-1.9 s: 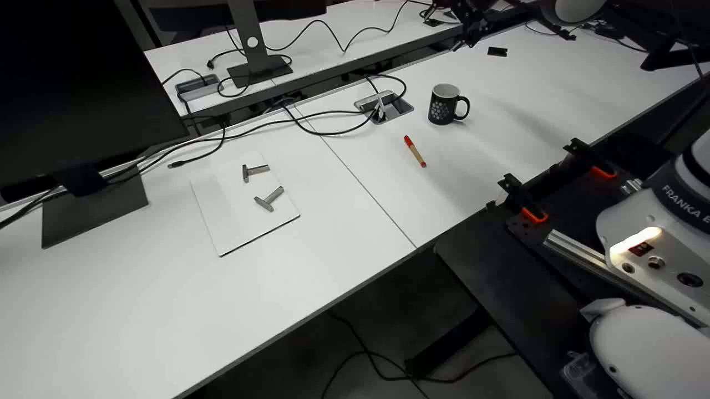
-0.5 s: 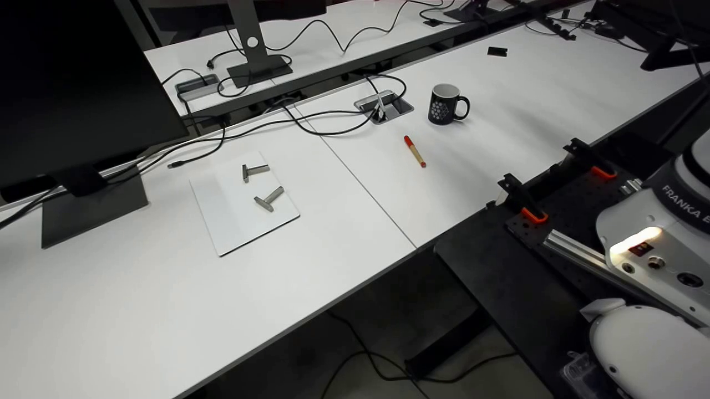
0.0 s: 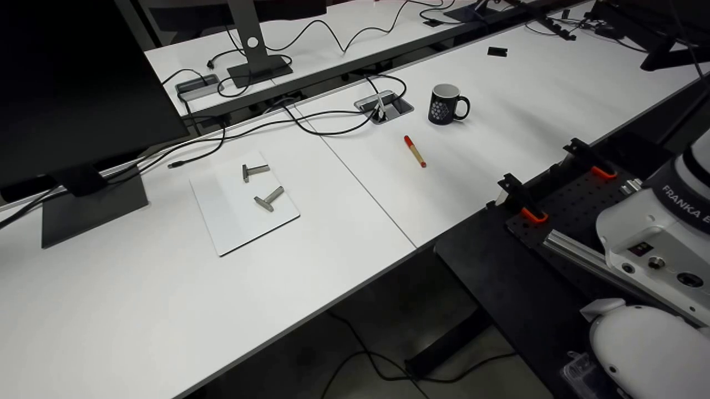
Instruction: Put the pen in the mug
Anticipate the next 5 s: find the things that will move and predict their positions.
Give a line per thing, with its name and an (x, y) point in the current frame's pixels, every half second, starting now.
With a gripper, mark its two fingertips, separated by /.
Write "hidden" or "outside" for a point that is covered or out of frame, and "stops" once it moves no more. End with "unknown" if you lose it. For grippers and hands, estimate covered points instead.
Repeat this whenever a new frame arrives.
gripper: outside/(473, 6) outside/(472, 9) (426, 21)/(460, 31) (428, 31)/(462, 35) (401, 36)/(435, 39) (403, 111)/(431, 101) (403, 114)/(431, 104) (396, 125)/(423, 113) (395, 134)/(421, 122) (395, 142)/(421, 131) (388, 139)/(415, 131)

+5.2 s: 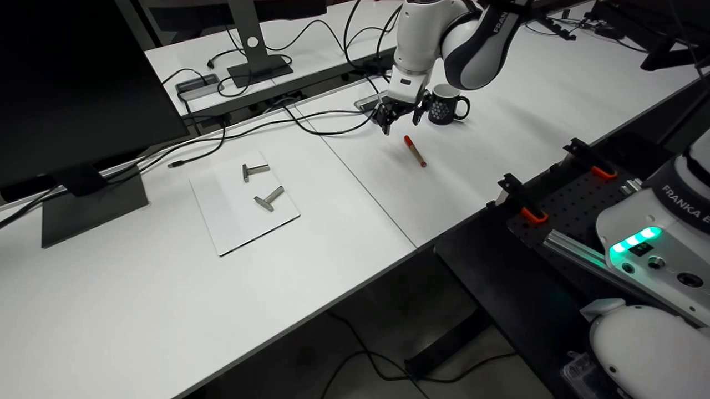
red and tan pen: (415, 152) (415, 152) (415, 152) (415, 152) (415, 152) (415, 152) (410, 152) (404, 150) (406, 132) (413, 109) (417, 101)
gripper: (387, 133)/(414, 124) (391, 130)/(417, 119) (393, 141)/(420, 134) (395, 142)/(422, 136) (396, 147)/(422, 142) (399, 149)/(416, 146) (403, 146)/(408, 144) (397, 141)/(402, 140) (398, 124)/(404, 123) (407, 96)/(413, 95) (409, 93)/(415, 91)

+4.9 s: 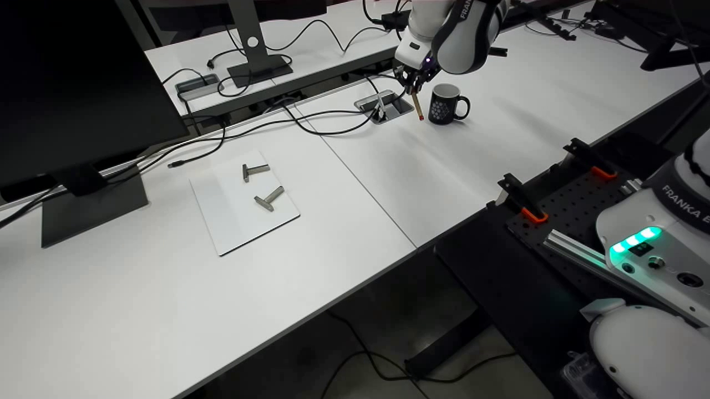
red and tan pen: (416, 103) (420, 91) (424, 79) (432, 76) (441, 75) (448, 75) (449, 80) (450, 84) (445, 96) (443, 103) (443, 103)
gripper: (409, 92)/(415, 91) (411, 89)/(417, 88) (419, 68)/(425, 68) (432, 52)/(438, 52) (447, 58)/(453, 59) (452, 56)/(458, 57) (462, 51)/(467, 53) (461, 48)/(467, 49) (452, 45)/(472, 50) (432, 49)/(461, 56) (406, 60)/(437, 63)

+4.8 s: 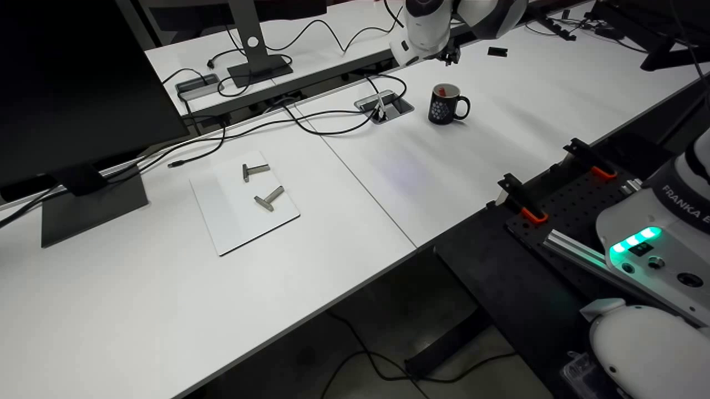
gripper: (416, 57)/(446, 63) (389, 59)/(420, 59) (364, 52)/(394, 49) (369, 62)/(394, 55) (386, 80)/(407, 69) (383, 93)/(401, 77) (363, 102)/(378, 87) (344, 98)/(368, 87) (343, 92)/(370, 83) (344, 87)/(374, 85) (347, 86)/(378, 88)

